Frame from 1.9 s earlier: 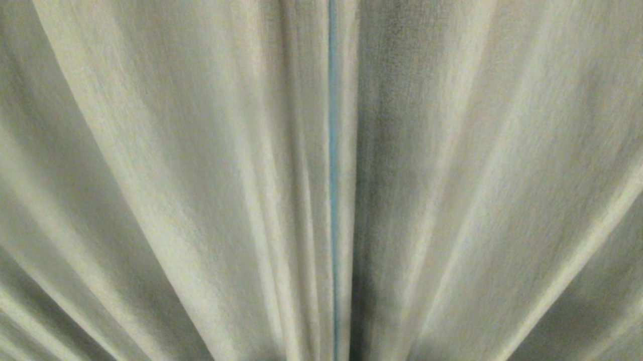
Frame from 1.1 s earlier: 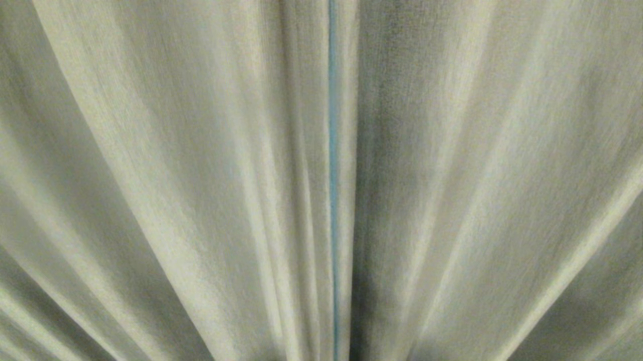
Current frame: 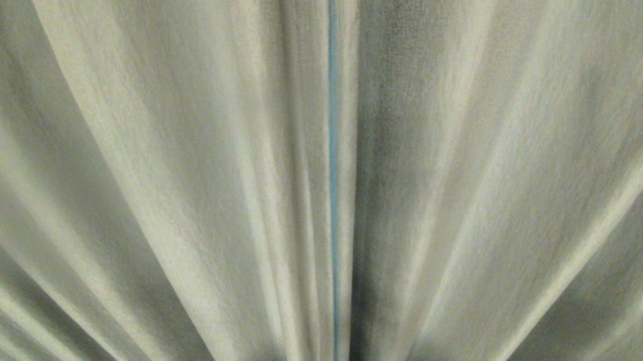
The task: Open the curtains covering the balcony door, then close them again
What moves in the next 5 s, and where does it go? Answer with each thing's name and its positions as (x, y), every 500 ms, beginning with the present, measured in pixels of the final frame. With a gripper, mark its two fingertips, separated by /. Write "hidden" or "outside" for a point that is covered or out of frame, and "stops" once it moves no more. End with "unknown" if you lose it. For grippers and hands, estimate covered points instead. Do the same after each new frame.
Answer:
right gripper: outside outside outside outside (629, 231)/(634, 224) (579, 176)/(585, 169) (558, 156)/(563, 149) (571, 145)/(576, 138) (578, 130)/(583, 124) (592, 110)/(597, 104) outside

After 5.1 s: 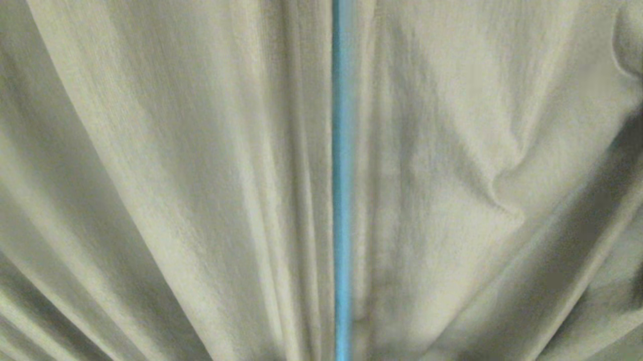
brown blackout curtain: (166, 180) (169, 180) (169, 180) (170, 180) (169, 180) (167, 180) (166, 181) (153, 184) (124, 194) (93, 209) (69, 239)
brown blackout curtain: (489, 180) (492, 180) (500, 180) (508, 180) (522, 181) (529, 182) (536, 184) (545, 189) (550, 194) (553, 197) (559, 207)

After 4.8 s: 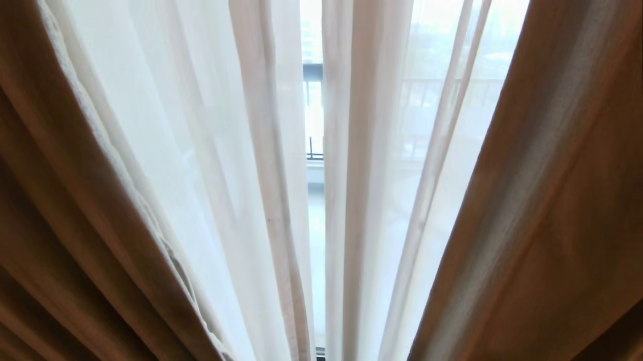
brown blackout curtain: (76, 221) (58, 266) (50, 293) (45, 304) (41, 312) (39, 321) (34, 327) (28, 332) stops
brown blackout curtain: (554, 202) (567, 215) (577, 243) (587, 282) (599, 316) (618, 337) (630, 348) (639, 357) (638, 357) hidden hidden

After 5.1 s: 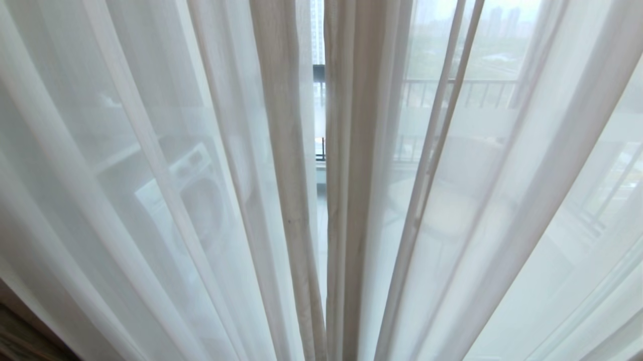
left gripper: outside outside outside outside outside outside outside outside outside (75, 173)/(77, 182) (190, 90)/(190, 98)

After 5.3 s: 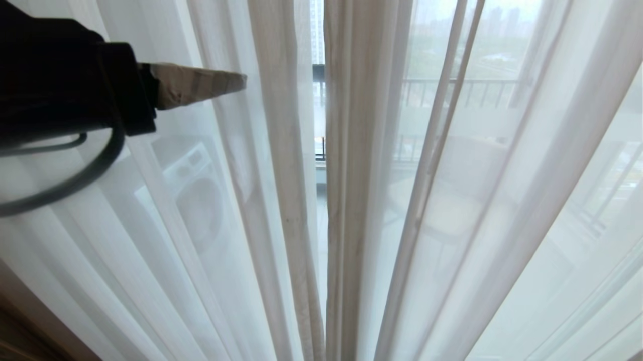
white sheer curtain: (163, 176) (163, 176) (165, 177) (167, 178) (168, 178) (164, 179) (149, 182) (135, 185) (124, 184) (121, 183) (127, 184)
left gripper: (244, 78)/(244, 85) (280, 56)/(281, 62) (302, 46)/(303, 52) (307, 50)/(309, 56) (293, 51)/(296, 57) (269, 42)/(273, 48) (215, 37)/(219, 43) (168, 36)/(172, 42) (142, 44)/(146, 50) (144, 47)/(148, 53) (154, 50)/(158, 56)

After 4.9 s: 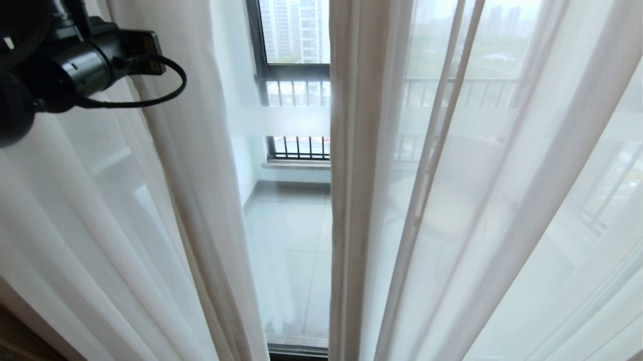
brown blackout curtain: (27, 333) (27, 333) (27, 331) (33, 324) (41, 315) (46, 306) (50, 297) (54, 290) (55, 286) stops
white sheer curtain: (486, 180) (491, 180) (517, 188) (541, 198) (564, 216) (582, 248) (595, 279) (603, 302) stops
left gripper: (153, 49)/(157, 55) (157, 54)/(161, 60) (155, 54)/(159, 60) (147, 53)/(151, 59) (141, 54)/(145, 60) (138, 53)/(142, 59) (137, 53)/(141, 59) (137, 53)/(141, 59) (133, 53)/(137, 59) (117, 52)/(121, 58) (95, 45)/(99, 51)

